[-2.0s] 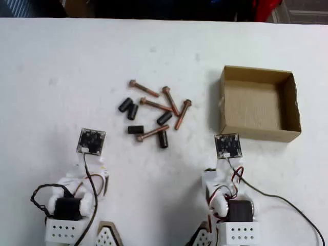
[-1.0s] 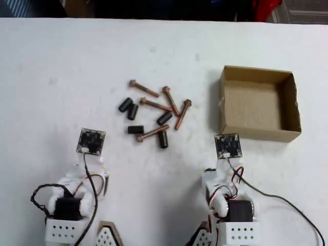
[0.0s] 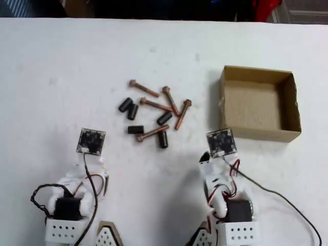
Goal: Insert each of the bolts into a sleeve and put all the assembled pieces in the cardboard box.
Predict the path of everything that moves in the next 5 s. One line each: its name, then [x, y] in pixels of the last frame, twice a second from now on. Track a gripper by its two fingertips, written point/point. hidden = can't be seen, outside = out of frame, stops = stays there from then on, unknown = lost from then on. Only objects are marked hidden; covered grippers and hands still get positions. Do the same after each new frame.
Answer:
black sleeve: [163, 139] [163, 139] [163, 139] [163, 139] [163, 139] [163, 139] [166, 137] hidden hidden [205, 144] [201, 149]
right gripper: [206, 153]/[218, 151] [211, 154]/[233, 144] [199, 140]/[219, 131] [178, 134]/[198, 126] [160, 138]/[178, 132] [158, 140]/[170, 137] [161, 138]/[171, 135] [183, 133]/[193, 129] [200, 137]/[210, 132] [201, 146]/[211, 141] [198, 152]/[207, 147]

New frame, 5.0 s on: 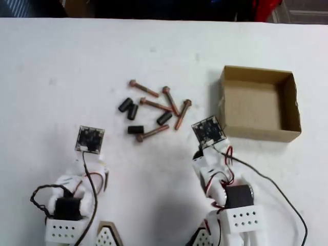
copper bolt: [143, 88] [143, 88] [143, 88] [143, 88] [143, 88] [143, 88] [141, 88] [135, 92] [140, 86] [140, 83] [133, 91]
copper bolt: [156, 105] [156, 105] [156, 105] [156, 105] [156, 105] [156, 105] [156, 105] [150, 109] stops
black sleeve: [133, 112] [133, 112] [133, 112] hidden [133, 112] [133, 112] [133, 112] [129, 118] stops
left gripper: [94, 164]/[99, 165] [88, 151]/[95, 152] [98, 131]/[116, 135] [122, 104]/[141, 108] [131, 89]/[150, 91] [133, 89]/[153, 80] [133, 91]/[146, 78] [131, 88]/[136, 85] [137, 80]/[143, 80] [138, 76]/[144, 77] [131, 83]/[137, 84]
right gripper: [198, 152]/[207, 147] [197, 153]/[207, 148] [197, 153]/[207, 148] [197, 154]/[206, 149] [197, 154]/[206, 149] [197, 154]/[206, 149] [197, 154]/[206, 149] [197, 154]/[206, 149] [196, 155]/[206, 150] [186, 150]/[195, 145] [178, 150]/[187, 144]

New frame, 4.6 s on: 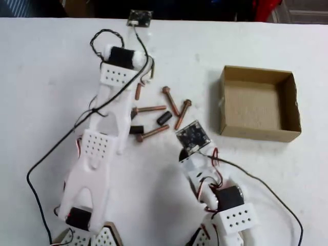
black sleeve: hidden hidden hidden hidden [154, 151] [151, 147] [145, 140] [142, 140] [141, 140] [144, 136] [145, 136]
copper bolt: [140, 83] [131, 92] [122, 102] [111, 122] [109, 134] [114, 122] [111, 105] [118, 100] [127, 98] [132, 102] [133, 103]
left gripper: [138, 76]/[144, 77] [129, 85]/[135, 86] [120, 93]/[127, 95] [110, 114]/[116, 115] [107, 127]/[114, 129] [110, 117]/[117, 118] [107, 100]/[115, 100] [115, 94]/[123, 94] [125, 93]/[133, 93] [129, 97]/[138, 97] [131, 98]/[139, 98]
right gripper: [183, 149]/[192, 143] [177, 150]/[186, 145] [171, 152]/[179, 146] [161, 153]/[169, 146] [150, 154]/[158, 147] [145, 149]/[154, 142] [139, 139]/[148, 133] [136, 139]/[146, 132] [136, 139]/[145, 132] [138, 135]/[147, 127] [139, 135]/[147, 127]

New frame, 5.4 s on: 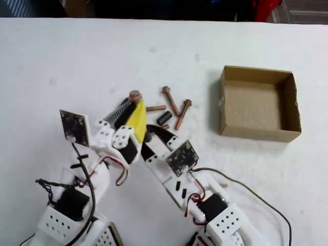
black sleeve: [147, 135] [150, 136] [154, 136] [160, 130] [162, 127] [175, 125] [202, 108] [219, 95] hidden hidden [238, 97]
copper bolt: [136, 106] [139, 107] [143, 110] [154, 120] [160, 125] [175, 126] [202, 110] [226, 95] [235, 92] [236, 97] [238, 102]
left gripper: [134, 101]/[142, 100] [137, 102]/[145, 101] [141, 105]/[149, 104] [151, 114]/[161, 115] [152, 113]/[170, 118] [136, 103]/[158, 107] [115, 120]/[128, 121] [102, 141]/[108, 140] [99, 149]/[104, 150] [95, 153]/[100, 154] [95, 153]/[100, 154]
right gripper: [141, 134]/[149, 127] [143, 135]/[152, 127] [147, 134]/[156, 127] [155, 129]/[165, 122] [158, 127]/[169, 121] [170, 123]/[181, 118] [196, 107]/[208, 104] [220, 92]/[231, 90] [229, 89]/[240, 87] [230, 93]/[241, 92] [232, 94]/[246, 92]

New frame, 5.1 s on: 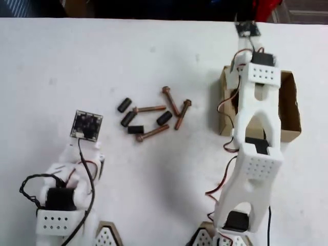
right gripper: [233, 94]/[247, 92] [229, 59]/[244, 57] [209, 81]/[225, 77] [188, 104]/[205, 96] [176, 121]/[191, 112] [168, 134]/[180, 127] [165, 131]/[178, 124] [169, 122]/[182, 115] [165, 117]/[180, 114] [164, 108]/[178, 113] [160, 110]/[172, 119]

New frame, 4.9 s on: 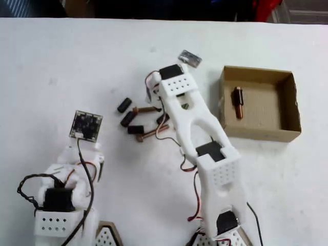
black sleeve: [165, 118] [164, 118] [166, 122] [168, 123] [167, 119] [166, 116] hidden [184, 129] hidden hidden [197, 141]
left gripper: [95, 154]/[100, 155] [95, 154]/[100, 155] [95, 154]/[100, 155] [95, 154]/[100, 155] [95, 154]/[100, 155] [95, 154]/[100, 155] [95, 154]/[100, 155] [95, 154]/[100, 155] [96, 154]/[101, 156] [99, 155]/[104, 157] [101, 156]/[107, 157]
right gripper: [160, 110]/[172, 119] [162, 112]/[173, 121] [164, 116]/[172, 125] [164, 119]/[172, 127] [164, 116]/[171, 122] [165, 113]/[173, 117] [175, 115]/[183, 110] [179, 128]/[187, 121] [187, 138]/[195, 131] [191, 143]/[200, 135] [192, 145]/[201, 137]

